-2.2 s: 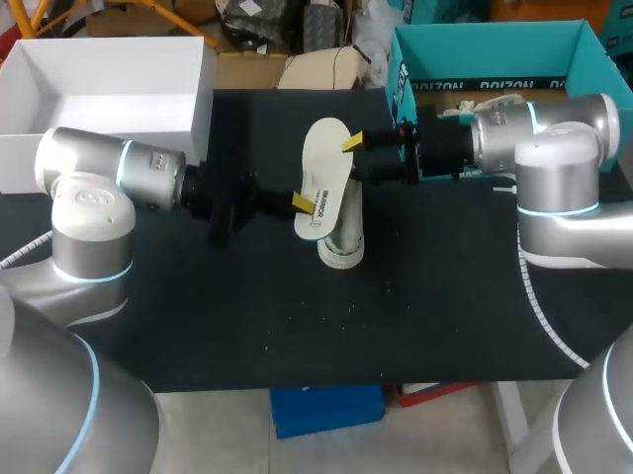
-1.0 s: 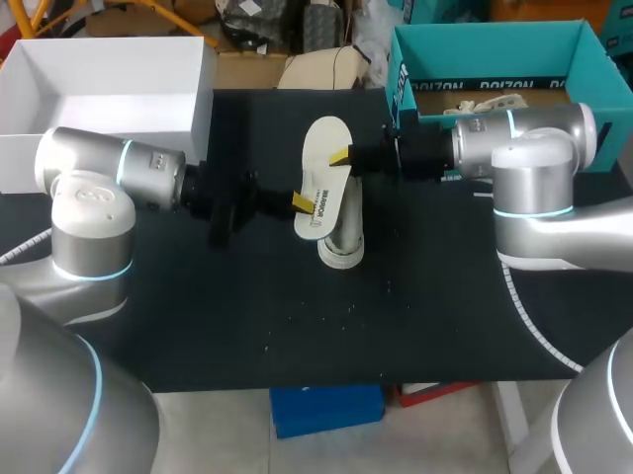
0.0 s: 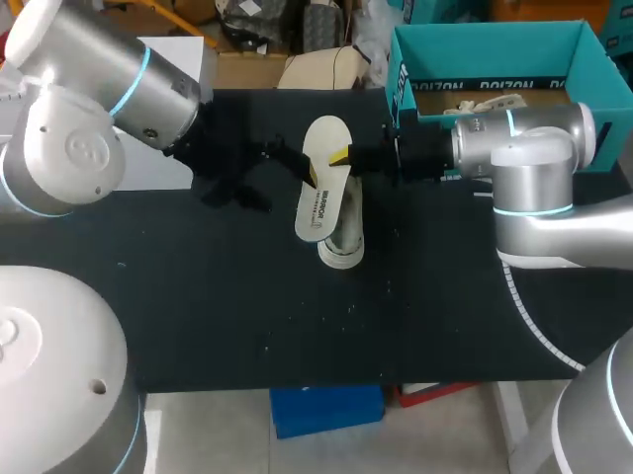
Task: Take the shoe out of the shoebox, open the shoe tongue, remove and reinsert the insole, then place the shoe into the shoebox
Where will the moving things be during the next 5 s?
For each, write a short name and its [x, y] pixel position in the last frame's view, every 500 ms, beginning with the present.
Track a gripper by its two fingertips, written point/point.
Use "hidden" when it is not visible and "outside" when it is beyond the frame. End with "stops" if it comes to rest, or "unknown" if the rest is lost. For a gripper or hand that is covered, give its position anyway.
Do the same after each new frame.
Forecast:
robot's left gripper: [314, 185]/[275, 207] [333, 182]/[282, 192] [350, 178]/[295, 180] [356, 165]/[301, 167] [348, 128]/[295, 130] [353, 98]/[303, 100] [366, 87]/[317, 87] [365, 117]/[313, 119] [367, 155]/[311, 157] [365, 177]/[309, 183] [331, 168]/[281, 186]

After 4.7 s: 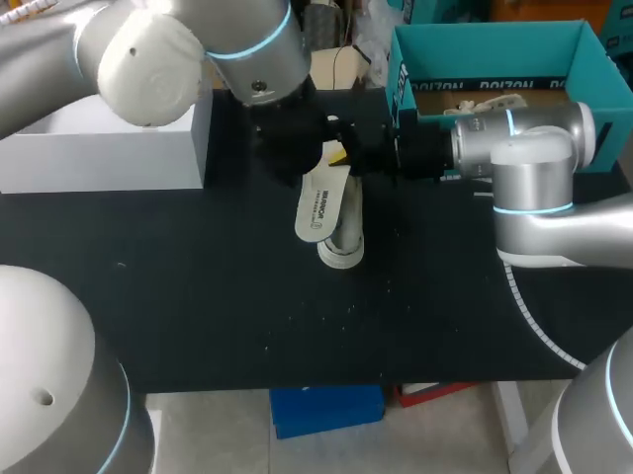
white insole: [323, 178] [323, 178] [323, 178] [323, 178] [323, 178] [323, 178] [323, 178] [325, 176] [326, 181] [323, 195] [322, 204]
robot's left gripper: [358, 174]/[303, 185] [320, 168]/[276, 191] [305, 161]/[279, 197] [293, 159]/[283, 198] [283, 172]/[283, 208] [301, 179]/[302, 200] [313, 180]/[314, 193] [323, 178]/[324, 183] [328, 183]/[328, 185] [323, 200]/[323, 202] [321, 207]/[321, 209]
robot's right gripper: [328, 162]/[328, 163] [328, 162]/[328, 164] [328, 162]/[328, 164] [328, 162]/[328, 163] [328, 162]/[328, 164] [328, 162]/[328, 164] [328, 162]/[328, 163] [328, 162]/[328, 163] [336, 153]/[345, 172] [353, 144]/[377, 168] [363, 136]/[397, 153]

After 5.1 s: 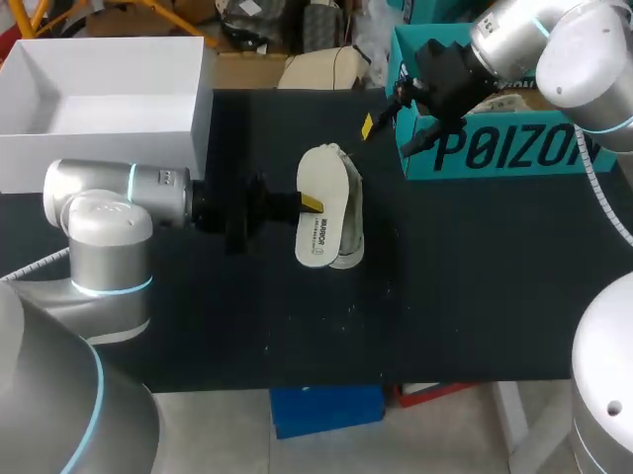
white insole: [322, 205] [315, 228] [313, 243] [311, 257] [312, 265] [321, 248] [329, 235] [333, 229] [337, 223] stops
robot's left gripper: [321, 210]/[321, 211] [315, 230]/[314, 232] [314, 248]/[313, 249] [313, 255]/[313, 257] [308, 269]/[307, 271] [316, 249]/[314, 251] [329, 237]/[327, 238] [335, 221]/[334, 223] [353, 208]/[338, 223] [343, 224]/[328, 237] [333, 240]/[325, 246]
robot's right gripper: [365, 137]/[399, 153] [389, 151]/[422, 161] [392, 159]/[427, 166] [391, 179]/[431, 176] [394, 187]/[434, 185] stops

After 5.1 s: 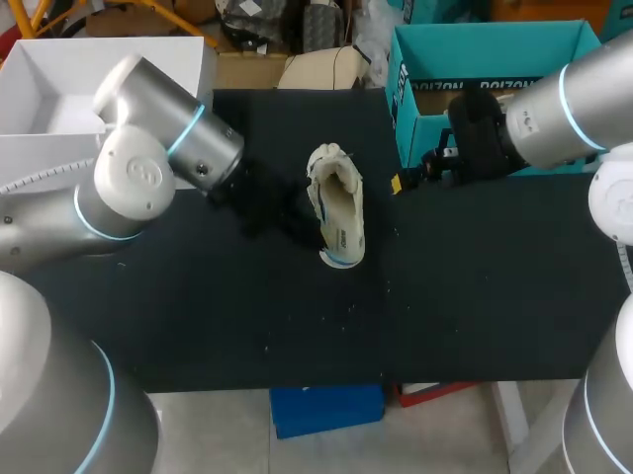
white insole: [340, 223] [340, 218] stops
robot's left gripper: [330, 245]/[327, 247] [328, 240]/[327, 240] [329, 228]/[328, 229] [333, 219]/[333, 220] [337, 236]/[337, 236] [353, 226]/[327, 230] [339, 223]/[337, 223] [341, 237]/[341, 237] [357, 219]/[357, 219] [325, 149]/[325, 149] [319, 157]/[319, 157]

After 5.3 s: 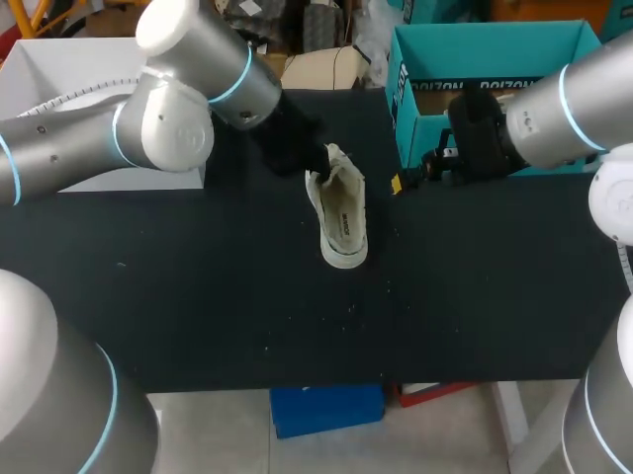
robot's left gripper: [331, 171]/[331, 171] [323, 176]/[323, 176] [329, 160]/[329, 160] [344, 190]/[344, 190] [323, 181]/[323, 181] [306, 178]/[299, 180] [303, 177]/[259, 191] [300, 177]/[254, 199] [259, 167]/[225, 200] [232, 154]/[216, 191] [226, 153]/[221, 190]

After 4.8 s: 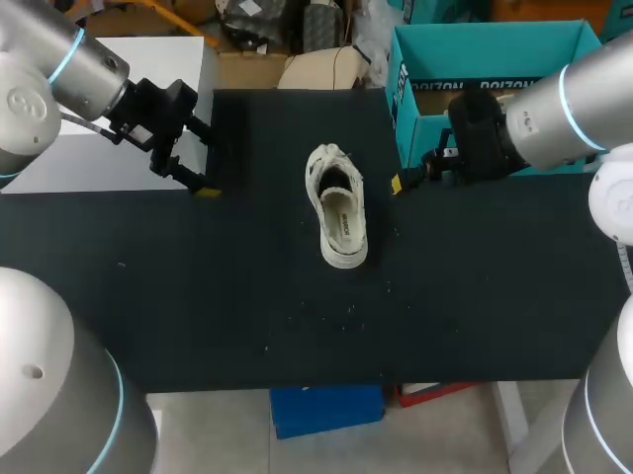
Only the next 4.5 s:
robot's right gripper: [395, 187]/[435, 185] [395, 187]/[435, 185] [395, 187]/[435, 185] [398, 190]/[437, 185] [378, 187]/[419, 175] [358, 178]/[401, 165] [344, 181]/[372, 177] [350, 186]/[371, 184] [351, 193]/[371, 191] [352, 201]/[369, 200]

